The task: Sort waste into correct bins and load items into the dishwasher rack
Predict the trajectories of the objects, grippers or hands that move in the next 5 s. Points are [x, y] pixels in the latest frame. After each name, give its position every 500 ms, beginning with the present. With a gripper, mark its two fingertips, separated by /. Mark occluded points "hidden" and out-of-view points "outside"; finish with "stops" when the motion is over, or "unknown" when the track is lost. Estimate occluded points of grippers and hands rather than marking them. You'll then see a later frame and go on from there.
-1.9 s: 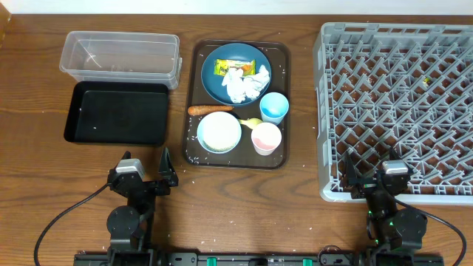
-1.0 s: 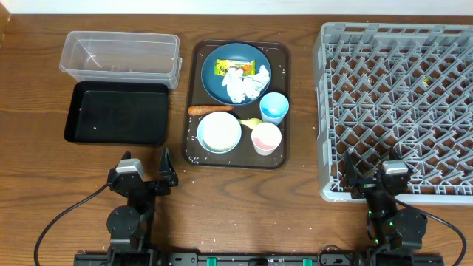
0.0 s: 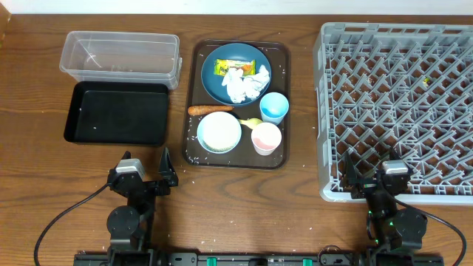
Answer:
crumpled white napkin: [245, 84] [245, 84] [245, 84] [245, 84] [245, 84] [245, 84] [246, 83] [248, 81] [240, 69] [218, 37] [143, 35]
robot's left gripper: [129, 153]/[165, 149] [129, 153]/[164, 149] [122, 141]/[161, 139] [137, 93]/[175, 95] [182, 42]/[218, 49] [217, 55]/[246, 65] [224, 76]/[250, 86] [235, 83]/[243, 86] [238, 75]/[239, 76] [194, 42]/[195, 42] [129, 46]/[130, 46]
robot's right gripper: [347, 153]/[388, 149] [349, 149]/[392, 145] [350, 146]/[395, 139] [357, 123]/[404, 115] [344, 113]/[385, 102] [341, 122]/[379, 112] stops

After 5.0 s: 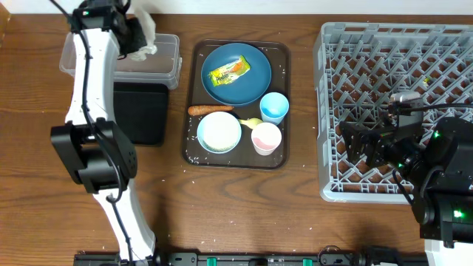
crumpled white napkin: [143, 35] [149, 65] [150, 65] [150, 64] [150, 64] [150, 64] [150, 64] [150, 64] [150, 64] hidden [150, 64]
yellow snack wrapper: [229, 71] [229, 71] [230, 72] [231, 73] [231, 74] [229, 72] [195, 52] [145, 56] [115, 67] [109, 67] [109, 67]
robot's left gripper: [129, 46]/[130, 46] [122, 58]/[144, 51] [180, 36]/[205, 44] [217, 63]/[236, 77] [224, 66]/[240, 78] [232, 72]/[232, 72] [203, 26]/[203, 26] [125, 41]/[129, 38] [130, 50]/[149, 39] [160, 72]/[185, 67] [217, 107]/[240, 110]
robot's right gripper: [340, 123]/[379, 115] [340, 123]/[379, 115] [340, 125]/[378, 117] [340, 131]/[378, 125] stops

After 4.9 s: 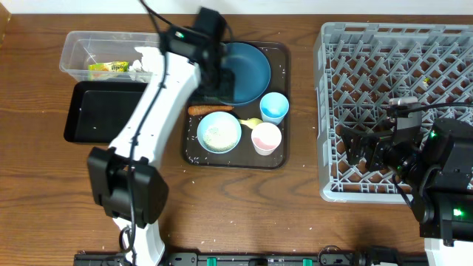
pink cup: [266, 138] [266, 138] [266, 138] [263, 130] [260, 122] [259, 108] [261, 91] [257, 87] [263, 89] [313, 93] [364, 97]
robot's left gripper: [209, 99]/[232, 101] [247, 126]/[269, 133] [248, 134]/[258, 137] [252, 137]/[253, 138] [254, 140]/[254, 140] [242, 100]/[242, 99] [251, 92]/[251, 92] [251, 92]/[251, 91] [250, 94]/[252, 90] [235, 90]/[238, 86] [208, 94]/[218, 90]
robot's right gripper: [341, 129]/[380, 123] [340, 129]/[377, 124] [339, 130]/[376, 125] [339, 130]/[376, 125] [338, 127]/[374, 121] [312, 103]/[342, 93] [264, 100]/[281, 80] [257, 100]/[266, 78] [258, 102]/[264, 83] [307, 82]/[317, 75] [366, 98]/[387, 103]

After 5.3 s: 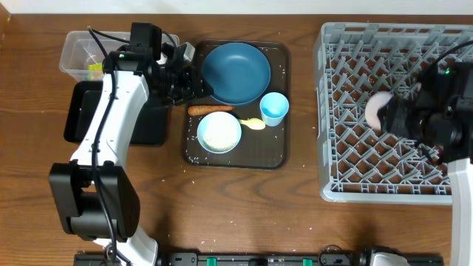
pink cup: [383, 112] [375, 146] [367, 152] stops
light blue cup: [274, 109] [274, 109] [274, 109] [274, 109] [273, 109] [272, 107] [264, 86] [256, 73] [256, 68] [288, 67] [321, 66]
robot's left gripper: [202, 94]/[212, 91] [199, 96]/[210, 93] [205, 95]/[216, 93] [240, 84]/[260, 87] [249, 100]/[267, 104] [261, 104]/[262, 104] [244, 76]/[245, 76] [240, 70]/[240, 70] [237, 69]/[237, 69] stops
robot's right gripper: [381, 116]/[405, 122] [369, 140]/[391, 146] [357, 140]/[394, 151] [359, 124]/[399, 135] [358, 124]/[398, 134] [356, 124]/[396, 133] [319, 85]/[347, 83] [266, 82]/[284, 64] [251, 83]/[265, 59] [250, 82]/[257, 64] [282, 70]/[292, 57]

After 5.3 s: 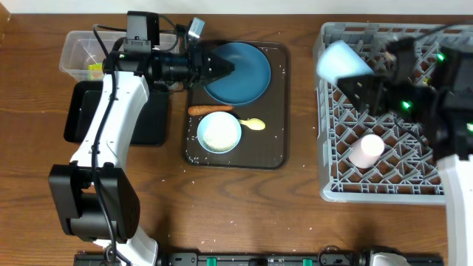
light blue cup: [343, 66] [404, 111] [424, 141] [415, 151] stops
robot's left gripper: [229, 70]/[232, 67] [204, 88]/[209, 85] [203, 92]/[210, 90] [201, 92]/[208, 90] [199, 94]/[208, 93] [209, 108]/[219, 108] [229, 121]/[239, 123] [230, 133]/[240, 137] [228, 137]/[238, 141] [234, 132]/[251, 141] [240, 142]/[251, 148]
robot's right gripper: [344, 84]/[362, 83] [413, 127]/[437, 138] [418, 142]/[441, 155] [401, 144]/[433, 163] [400, 109]/[433, 128] [331, 75]/[367, 79] [334, 76]/[371, 80] [339, 88]/[378, 93] [341, 89]/[379, 93] [343, 89]/[381, 93] [343, 92]/[382, 96]

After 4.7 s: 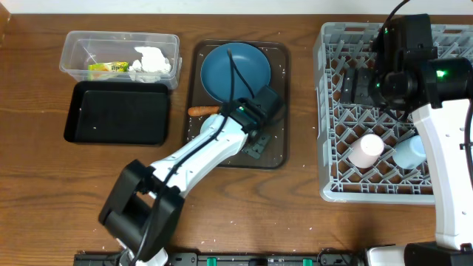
light blue bowl: [222, 133] [222, 133] [223, 132] hidden [147, 101] [144, 98] [140, 93] [130, 87] [123, 83] [121, 80] [118, 77]
white rice: [222, 135] [222, 135] [223, 134] hidden [146, 108] [138, 108] [132, 117] stops
robot's left gripper: [239, 138]/[254, 147] [241, 143]/[249, 147] [242, 142]/[243, 143] [213, 109]/[214, 109] [151, 91]/[152, 91] [146, 88]/[147, 87] [133, 83]/[133, 82] [122, 79]/[122, 78] [112, 70]/[112, 69] [111, 68]/[111, 67] [108, 65]/[108, 64]

